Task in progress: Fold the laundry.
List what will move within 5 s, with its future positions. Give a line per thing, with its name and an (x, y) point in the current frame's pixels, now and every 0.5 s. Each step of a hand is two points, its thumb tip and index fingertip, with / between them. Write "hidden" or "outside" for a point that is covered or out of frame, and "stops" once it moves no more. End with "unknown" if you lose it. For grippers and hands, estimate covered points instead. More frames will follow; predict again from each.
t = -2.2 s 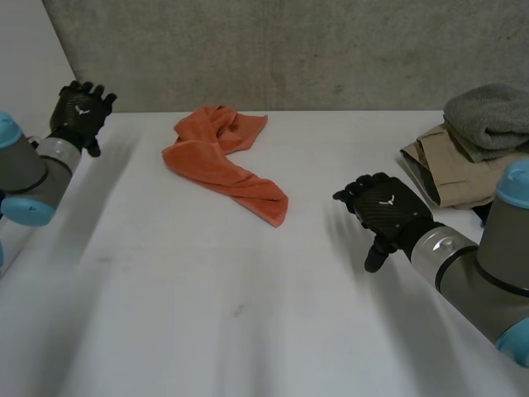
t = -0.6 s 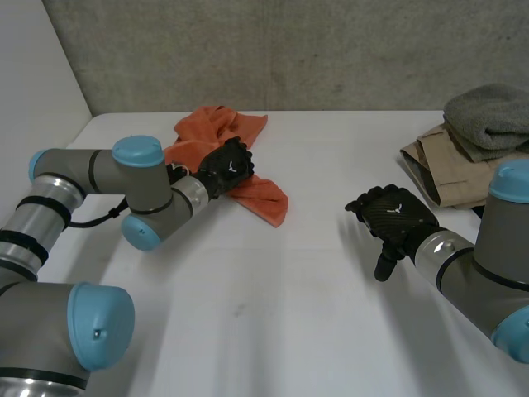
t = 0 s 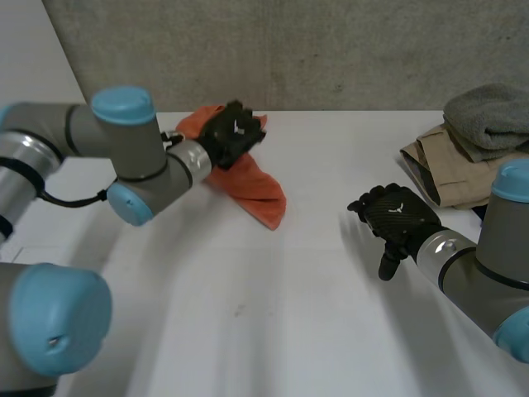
orange towel: (231, 160) (277, 189) (291, 209) (294, 205) (296, 197) (286, 201) (242, 244) (233, 224) (230, 229) (227, 234) (233, 237)
left robot hand: (229, 164)/(261, 136) (263, 160)/(288, 102) (224, 171)/(251, 96) (191, 170)/(214, 97) (213, 176)/(229, 123) (237, 190)/(246, 163) (193, 204)/(205, 171) (178, 163)/(197, 104) (149, 156)/(164, 112) (119, 149)/(132, 119) (119, 176)/(133, 151)
right robot hand: (384, 277)/(350, 208) (397, 263)/(367, 192) (357, 259)/(341, 193) (321, 213)/(311, 171) (328, 119)/(328, 92) (352, 73)/(359, 50) (387, 230)/(364, 204) (377, 238)/(353, 204) (399, 214)/(377, 184) (420, 190)/(401, 163) (429, 189)/(411, 162)

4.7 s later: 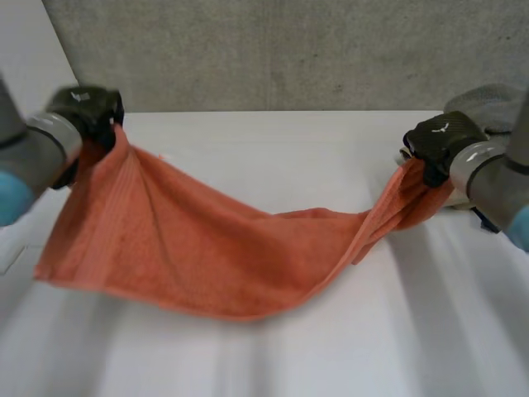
orange towel: (226, 236) (237, 238) (248, 240) (258, 241) (275, 206) (268, 57) (266, 141) (264, 192) (264, 192) (271, 188) (275, 112)
left robot hand: (107, 146)/(119, 122) (126, 196)/(143, 170) (145, 247)/(166, 217) (156, 278)/(179, 248) (124, 237)/(138, 215) outside outside (141, 241)/(164, 192) (133, 241)/(148, 203) (116, 213)/(127, 192) outside
right robot hand: (429, 180)/(411, 155) (429, 194)/(411, 166) (430, 209)/(411, 178) (435, 216)/(415, 184) (479, 252)/(433, 230) outside outside (417, 231)/(400, 197) (419, 234)/(401, 200) (445, 227)/(417, 194) (477, 75)/(470, 55)

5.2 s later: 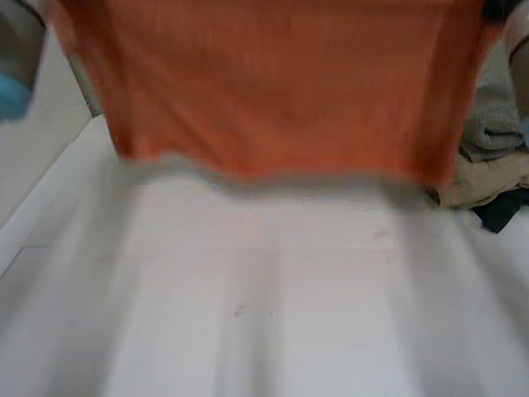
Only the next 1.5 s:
orange towel: (277, 81) (263, 81) (255, 177) (255, 175)
left robot hand: outside (80, 101)/(90, 75) (102, 210)/(120, 183) (96, 210)/(114, 182)
right robot hand: (490, 14)/(491, 0) (429, 111)/(417, 78) (404, 213)/(385, 181) (409, 212)/(391, 179)

